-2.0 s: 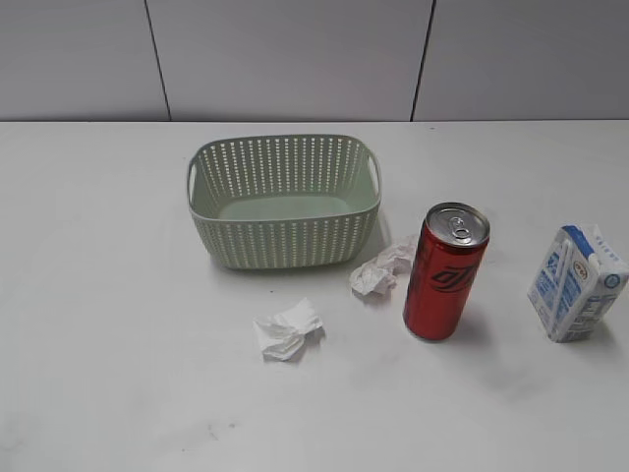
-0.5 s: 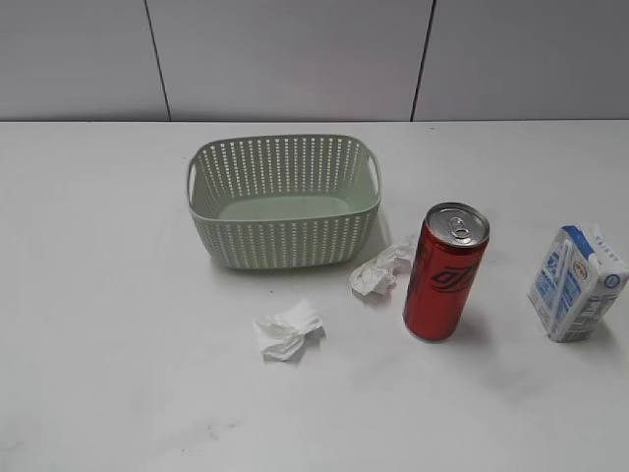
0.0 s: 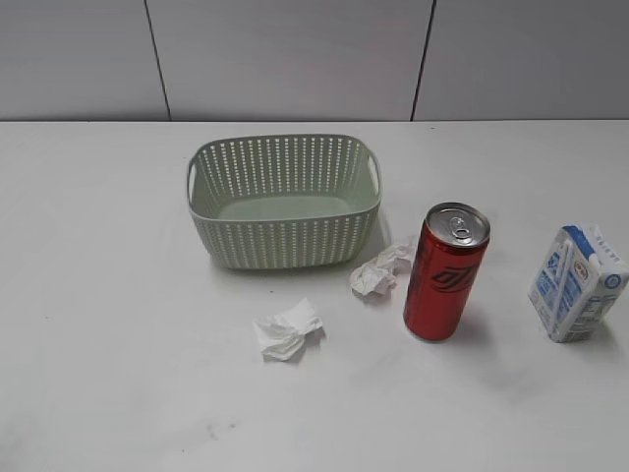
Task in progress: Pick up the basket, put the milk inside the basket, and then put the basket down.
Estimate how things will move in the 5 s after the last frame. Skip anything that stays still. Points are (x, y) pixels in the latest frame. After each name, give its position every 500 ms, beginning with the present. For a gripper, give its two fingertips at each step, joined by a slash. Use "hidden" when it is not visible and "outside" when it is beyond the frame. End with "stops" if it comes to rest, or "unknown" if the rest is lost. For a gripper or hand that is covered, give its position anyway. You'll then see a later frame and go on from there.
green plastic basket: (284, 202) (284, 202) (284, 202) (284, 202) (284, 202) (284, 202) (297, 199) (292, 175) (272, 220) (251, 275) (232, 326)
robot's left gripper: outside outside (15, 109)/(78, 111) (147, 142)/(202, 142) (173, 192)/(219, 191) (185, 215)/(226, 213) (213, 211)/(214, 211) (204, 186)/(204, 186) (146, 189)/(146, 189) (69, 237)/(69, 237) (111, 329)/(111, 329)

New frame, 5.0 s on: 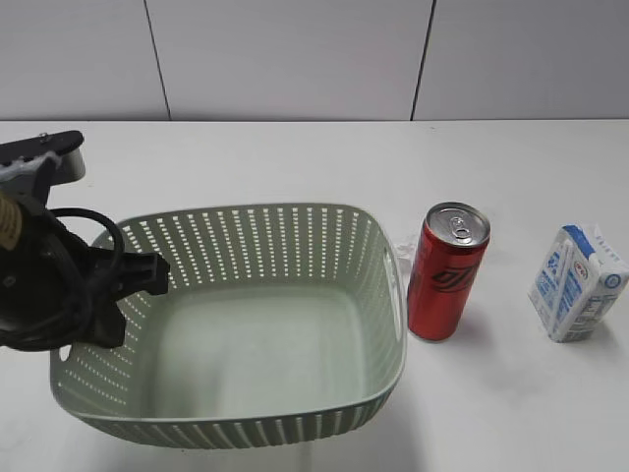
green plastic basket: (232, 325) (233, 332) (235, 338) (236, 344) (238, 346) (238, 346) (239, 345) (240, 343) (243, 340) (249, 331) (242, 347)
blue and white milk carton: (578, 284) (578, 284) (578, 284) (578, 284) (579, 286) (586, 286) (608, 232) (529, 192) (352, 279) (320, 313) (301, 336)
robot's left gripper: (112, 331)/(112, 331) (113, 336)/(113, 336) (121, 346)/(121, 346) (121, 347)/(121, 347) (123, 352)/(123, 352) (123, 352)/(123, 352) (124, 352)/(124, 352) (125, 349)/(125, 349) (129, 346)/(129, 346) (137, 339)/(137, 339) (129, 349)/(129, 349)
robot's right gripper: outside outside outside (578, 259)/outside (548, 290)/(599, 286) (570, 290)/(599, 289) outside (513, 193)/(546, 180) (313, 271)/(344, 249) (291, 312)/(320, 290) (262, 292)/(317, 255)

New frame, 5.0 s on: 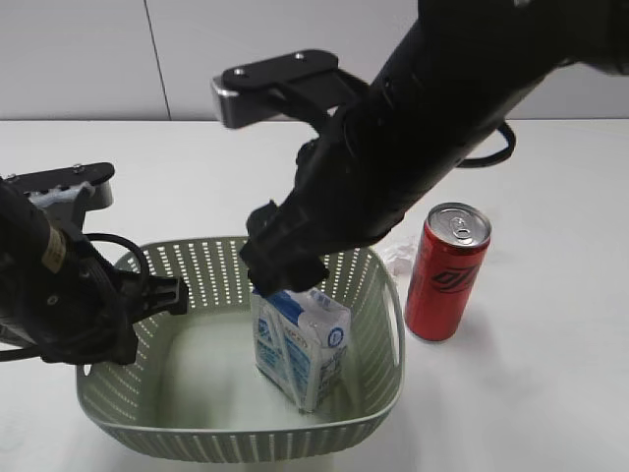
green plastic basket: (242, 348) (242, 351) (240, 354) (220, 350) (216, 351) (218, 348) (223, 300) (230, 222) (243, 189) (262, 192) (274, 194)
blue and white milk carton: (300, 338) (300, 339) (298, 342) (281, 338) (277, 339) (279, 337) (280, 290) (280, 213) (287, 179) (299, 180) (307, 180)
robot's left gripper: (128, 350)/(128, 350) (128, 354)/(128, 354) (125, 357)/(125, 357) (106, 355)/(106, 355) (105, 354)/(106, 354) (106, 352)/(107, 352) (90, 334)/(90, 334) (110, 244)/(110, 244) (164, 175)/(164, 175) (189, 196)/(189, 196) (183, 186)/(217, 181)
robot's right gripper: (263, 279)/(319, 242) (401, 146)/(462, 127) (612, 150)/outside outside outside stops

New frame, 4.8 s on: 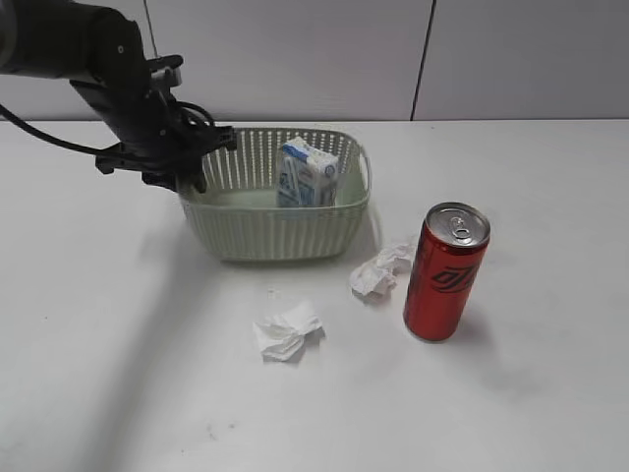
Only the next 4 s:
robot's left gripper: (190, 188)/(204, 186) (150, 166)/(205, 162) (11, 106)/(76, 106) outside outside outside stops

